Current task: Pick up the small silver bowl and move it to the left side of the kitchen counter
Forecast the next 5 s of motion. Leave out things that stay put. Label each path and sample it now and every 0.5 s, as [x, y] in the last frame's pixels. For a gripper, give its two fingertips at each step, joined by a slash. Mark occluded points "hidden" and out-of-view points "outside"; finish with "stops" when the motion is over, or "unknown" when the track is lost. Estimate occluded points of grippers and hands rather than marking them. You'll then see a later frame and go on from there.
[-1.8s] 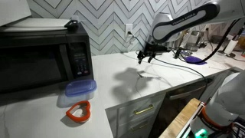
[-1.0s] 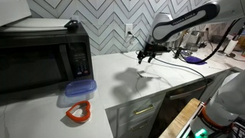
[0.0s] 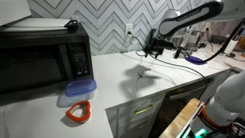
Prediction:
gripper: [155, 58]/[146, 57] [170, 52]/[160, 49] [184, 50]/[175, 45] [190, 50]/[181, 44] [191, 49]/[183, 43] [198, 48]/[193, 40] [201, 49]/[198, 41] [200, 52]/[197, 44] [194, 54]/[191, 46] [190, 56]/[188, 49] [190, 55]/[187, 49]

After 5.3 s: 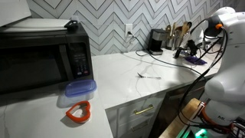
small silver bowl: [186, 53] [186, 53] [186, 53] [186, 53] [186, 53] [186, 53] [186, 50] [188, 48] [191, 46] [191, 45] [185, 47]
gripper: [188, 55]/[185, 48] [186, 55]/[185, 50] [186, 53]/[186, 53] [185, 55]/[185, 53] [185, 54]/[185, 54] [185, 54]/[185, 54] [190, 53]/[190, 53] [194, 50]/[194, 50] [197, 48]/[197, 48] [196, 48]/[196, 47] [190, 50]/[190, 50]

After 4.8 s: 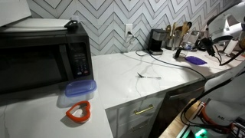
small silver bowl: [188, 46] [180, 50] [174, 54] [173, 55] [173, 55] [160, 57] [147, 61] [141, 66] [136, 70] [131, 70] [127, 69]
gripper: [193, 49]/[192, 49] [186, 52]/[185, 52] [179, 56]/[179, 56] [178, 57]/[177, 57] [177, 57]/[177, 57] [164, 57]/[164, 57] [151, 60]/[151, 60] [145, 66]/[145, 66] [141, 70]/[141, 70] [136, 70]/[135, 70] [132, 68]/[132, 68]

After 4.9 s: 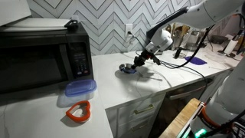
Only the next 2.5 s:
gripper: [132, 69]/[132, 68] [131, 68]/[131, 68] [131, 69]/[130, 69] [134, 64]/[130, 61] [145, 57]/[138, 53] [167, 52]/[158, 50]

